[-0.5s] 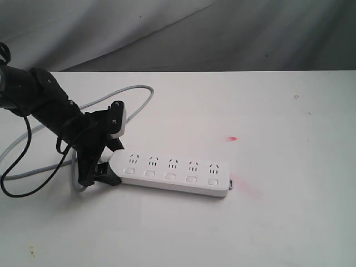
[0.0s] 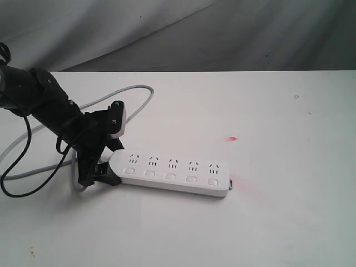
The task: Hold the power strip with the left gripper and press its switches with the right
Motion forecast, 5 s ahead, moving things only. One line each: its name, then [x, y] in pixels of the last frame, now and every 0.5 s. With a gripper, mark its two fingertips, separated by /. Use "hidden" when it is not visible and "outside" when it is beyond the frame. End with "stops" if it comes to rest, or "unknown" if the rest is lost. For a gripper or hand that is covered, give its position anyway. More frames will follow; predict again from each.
white power strip with grey cord: [169, 173] [169, 173] [169, 173] [169, 173] [176, 177] [180, 180] stops
robot's left gripper: [122, 152]/[119, 183] [122, 152]/[119, 183] [122, 152]/[119, 183] [122, 152]/[119, 183] [130, 160]/[129, 189] [131, 160]/[130, 189] [131, 154]/[131, 193] [127, 131]/[132, 171] [115, 91]/[129, 120] [120, 118]/[120, 118] [89, 81]/[89, 81]

